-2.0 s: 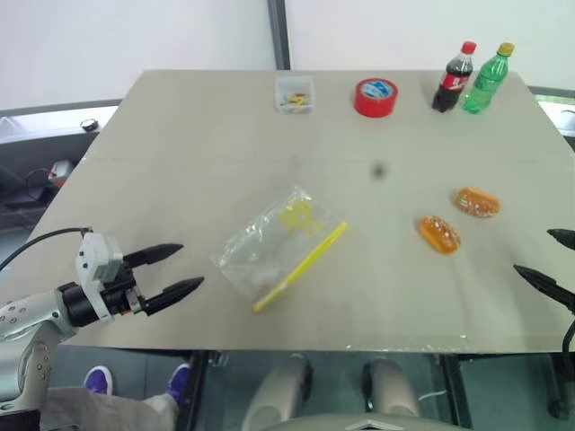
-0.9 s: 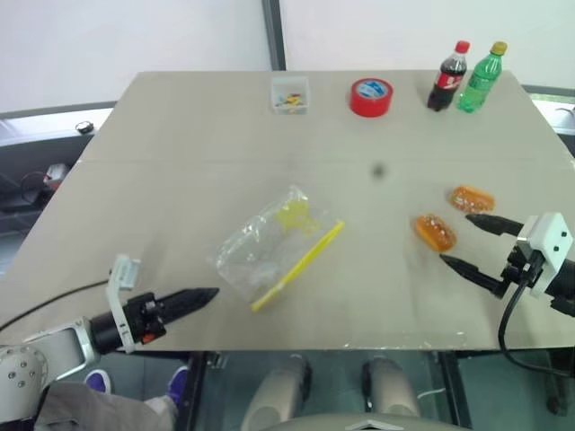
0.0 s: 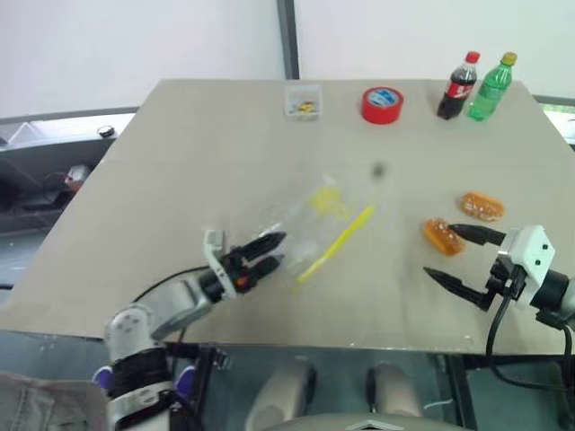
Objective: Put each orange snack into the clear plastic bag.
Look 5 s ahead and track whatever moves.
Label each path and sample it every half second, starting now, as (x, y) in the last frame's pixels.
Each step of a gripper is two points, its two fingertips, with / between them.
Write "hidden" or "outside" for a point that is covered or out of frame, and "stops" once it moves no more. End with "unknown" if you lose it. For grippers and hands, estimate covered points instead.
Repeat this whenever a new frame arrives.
clear zip bag with yellow seal: (309, 230) (327, 221) (333, 200) (323, 178) (320, 171) (345, 150) (337, 159) (338, 168) stops
orange bread roll: (444, 236) (446, 239) (445, 237) (443, 234) (438, 233) (431, 232) (422, 228) stops
left gripper: (286, 233)/(282, 258) (294, 215)/(292, 240) (305, 207)/(301, 211) (303, 163)/(301, 168) (300, 154)/(299, 159) (290, 159)/(312, 172) (308, 167)/(318, 184) (330, 170)/(341, 195) (336, 173)/(345, 199) (340, 171)/(348, 196) (340, 165)/(350, 189)
right gripper: (423, 267)/(447, 225) (417, 271)/(442, 230) (381, 275)/(402, 230) (349, 215)/(367, 180) (350, 183)/(353, 174) (383, 122)/(387, 116) (368, 145)/(371, 140) (364, 145)/(367, 141) stops

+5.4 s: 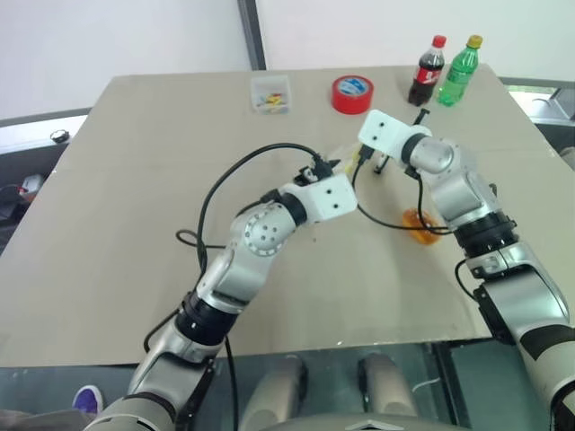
clear zip bag with yellow seal: (341, 165) (332, 156) (333, 162) (323, 176) (311, 191) (317, 198) (335, 197) (339, 171) (343, 157) (343, 158) (343, 163)
orange bread roll: (420, 226) (420, 226) (420, 226) (417, 225) (413, 223) (415, 224) hidden (419, 225) (420, 226) (423, 228) (413, 216)
left gripper: (341, 160)/(350, 184) (329, 163)/(331, 167) (307, 157)/(309, 162) (302, 176)/(304, 181) (301, 202)/(302, 207) (301, 206)/(302, 211) (312, 194)/(313, 198) (324, 177)/(325, 182) (319, 168)/(321, 173) (314, 160)/(316, 164) (312, 162)/(314, 166)
right gripper: (363, 143)/(366, 138) (363, 147)/(365, 143) (364, 165)/(367, 160) (351, 186)/(353, 180) (333, 207)/(336, 200) (332, 221)/(335, 194) (341, 220)/(353, 176) (350, 191)/(370, 152) (359, 189)/(381, 153) (365, 189)/(389, 156) (381, 201)/(404, 176)

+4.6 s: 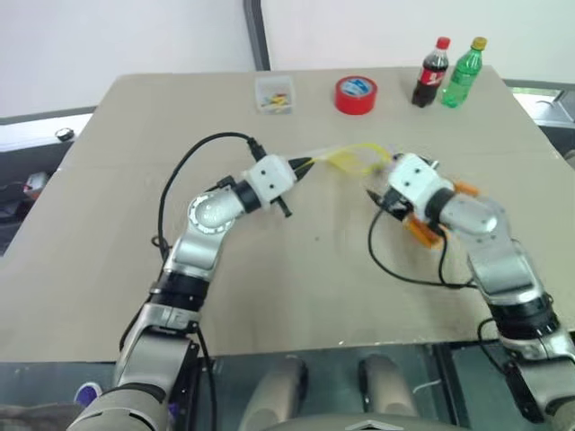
clear zip bag with yellow seal: (343, 159) (343, 164) (343, 172) (333, 190) (321, 197) (326, 186) (328, 184) (328, 184) (329, 184) (330, 185) (318, 195)
orange bread roll: (424, 228) (408, 211) (385, 191) (360, 188) (330, 197) (326, 191) (322, 189) (322, 189) (324, 189) (324, 189) (319, 196)
orange bread roll: (459, 193) (462, 193) (462, 193) (454, 191) (455, 192) (461, 192) (470, 192) (479, 192) (491, 194) (403, 203) (350, 201)
left gripper: (313, 158)/(314, 163) (312, 163)/(314, 168) (312, 171)/(314, 176) (324, 201)/(325, 206) (313, 208)/(314, 213) (297, 190)/(299, 194) (296, 183)/(298, 188) (297, 184)/(298, 188) (297, 186)/(299, 189) (299, 186)/(301, 189) (301, 209)/(303, 214)
right gripper: (366, 189)/(391, 156) (380, 200)/(402, 176) (372, 194)/(389, 177) (355, 196)/(369, 181) (337, 209)/(352, 187) (388, 198)/(407, 179) (455, 194)/(469, 180) (463, 196)/(476, 183) (478, 198)/(490, 186) (392, 204)/(402, 193) (345, 203)/(356, 192)

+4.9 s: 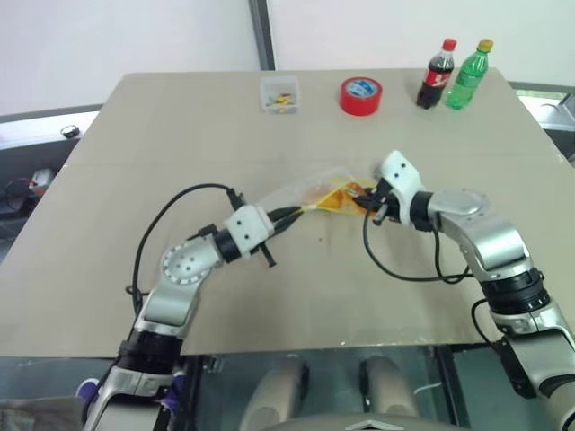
clear zip bag with yellow seal: (322, 193) (303, 205) (304, 208) (316, 195) (320, 190) (316, 190) (331, 146) (337, 155) (335, 184) stops
orange bread roll: (322, 196) (307, 199) (304, 205) (309, 196) (311, 193) (312, 191) (323, 154) (318, 164) (312, 189) stops
orange bread roll: (357, 198) (325, 216) (314, 208) (319, 197) (321, 193) (324, 190) (344, 152) (340, 156) (333, 179) stops
left gripper: (301, 207)/(303, 212) (301, 217)/(303, 222) (299, 219)/(301, 224) (290, 196)/(293, 201) (287, 188)/(290, 192) (286, 193)/(289, 198) (294, 133)/(297, 139) (308, 158)/(310, 163) (315, 205)/(317, 210) stops
right gripper: (352, 199)/(363, 188) (316, 218)/(327, 207) (309, 225)/(321, 206) (335, 213)/(346, 188) (352, 205)/(357, 178) (359, 192)/(359, 178) (395, 125)/(397, 119) (406, 164)/(414, 151) (349, 219)/(353, 200) (319, 214)/(318, 201) (322, 209)/(321, 200)

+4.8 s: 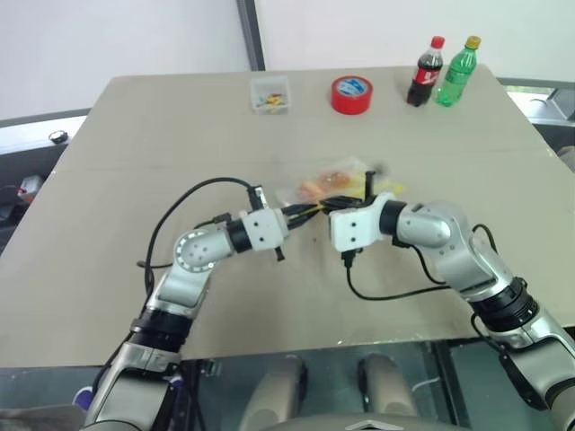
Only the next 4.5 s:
clear zip bag with yellow seal: (338, 184) (337, 184) (337, 184) (337, 184) (336, 184) (336, 184) (334, 184) (328, 182) (341, 150) (346, 172)
orange bread roll: (311, 191) (310, 190) (310, 190) (310, 189) (310, 189) (310, 189) (310, 189) (308, 188) (321, 164) (325, 179)
orange bread roll: (333, 181) (333, 181) (333, 181) (333, 181) (333, 181) (333, 181) (333, 181) (332, 179) (348, 164) (356, 180)
left gripper: (317, 205)/(319, 210) (316, 203)/(317, 208) (314, 201)/(316, 206) (314, 201)/(315, 206) (314, 201)/(315, 206) (314, 201)/(315, 206) (312, 200)/(313, 205) (306, 198)/(308, 203) (302, 134)/(305, 139) (300, 165)/(304, 175)
right gripper: (322, 209)/(320, 201) (323, 209)/(322, 199) (325, 209)/(324, 196) (321, 211)/(321, 191) (319, 207)/(320, 194) (320, 206)/(320, 195) (337, 199)/(337, 192) (379, 184)/(379, 179) (403, 126)/(404, 120) (406, 170)/(408, 161)

